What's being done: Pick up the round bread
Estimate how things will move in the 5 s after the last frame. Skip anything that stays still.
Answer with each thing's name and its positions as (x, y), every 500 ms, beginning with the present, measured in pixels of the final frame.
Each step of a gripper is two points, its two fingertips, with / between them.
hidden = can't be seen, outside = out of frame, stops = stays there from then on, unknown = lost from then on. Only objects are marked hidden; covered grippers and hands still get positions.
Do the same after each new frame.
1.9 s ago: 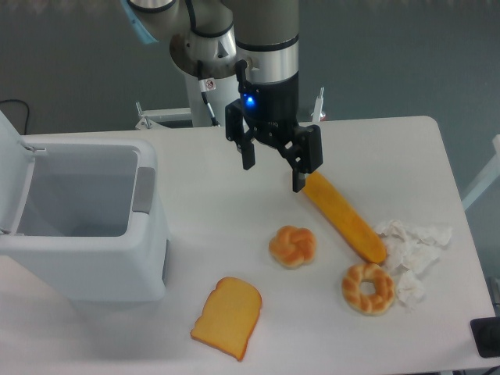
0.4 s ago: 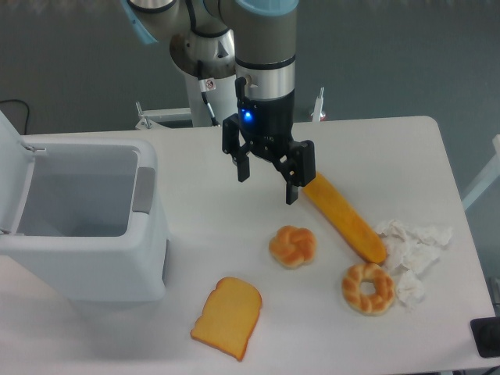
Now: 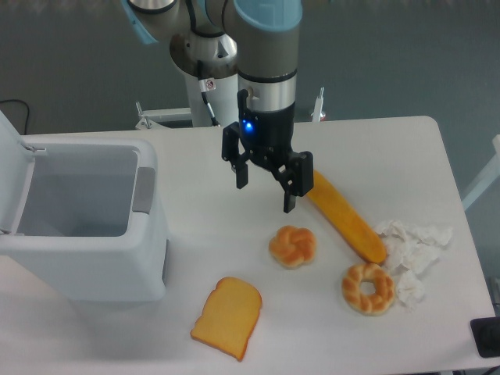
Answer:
gripper: (289, 207)/(245, 185) (288, 222)/(244, 198) (301, 221)/(256, 199) (307, 231)/(260, 211) (316, 243)/(270, 223) (329, 232)/(283, 215) (337, 223)/(292, 212) (327, 222)/(283, 215) (325, 227)/(282, 219) (322, 235)/(281, 228) (324, 248)/(285, 241)

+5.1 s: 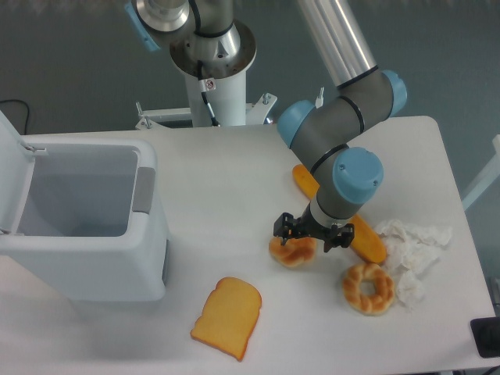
round knotted bread roll: (293, 246) (293, 246) (292, 246) (291, 247) (291, 247) (292, 247) (294, 248) (300, 245) (313, 228) (316, 206) (304, 193)
gripper: (324, 248)/(285, 242) (324, 252)/(284, 246) (320, 255)/(281, 248) (315, 256)/(276, 249) (315, 257)/(276, 249) (311, 257)/(278, 250) (305, 256)/(287, 252) (303, 251)/(299, 250) (317, 235)/(313, 233) (317, 206)/(312, 204) (289, 191)/(285, 188)

